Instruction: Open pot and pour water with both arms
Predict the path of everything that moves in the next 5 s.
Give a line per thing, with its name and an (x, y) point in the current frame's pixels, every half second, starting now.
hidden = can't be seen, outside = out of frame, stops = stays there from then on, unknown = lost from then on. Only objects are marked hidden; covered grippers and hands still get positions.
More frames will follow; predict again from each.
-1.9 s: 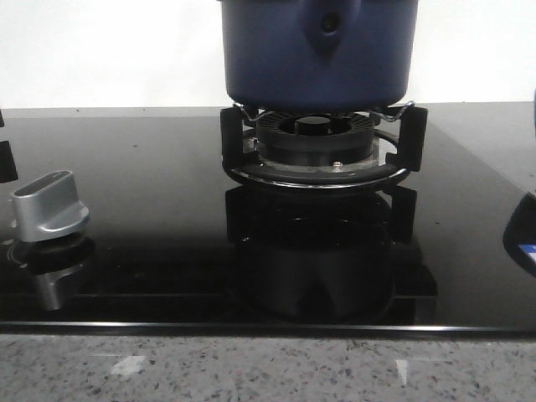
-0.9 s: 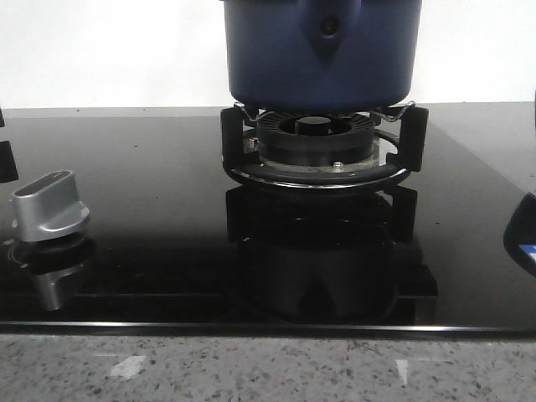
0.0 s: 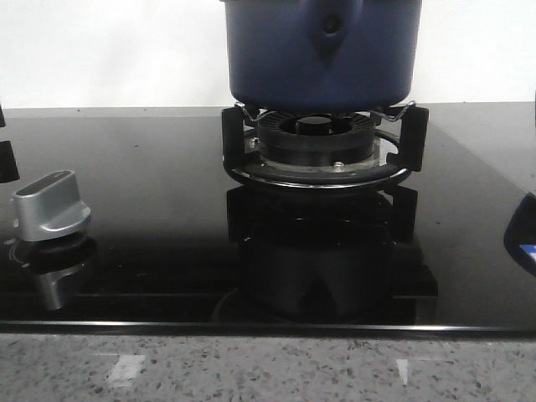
blue bowl: (534, 116) (534, 116) (534, 116) (534, 116) (534, 116) (534, 116) (534, 116) (532, 116) (526, 122) (525, 63) (525, 22)

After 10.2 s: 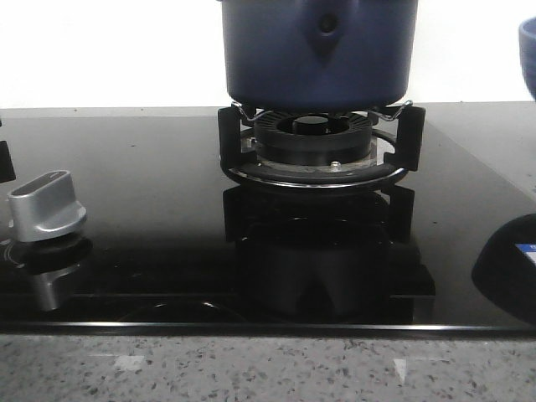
blue bowl: (528, 54) (530, 106) (528, 119) stops

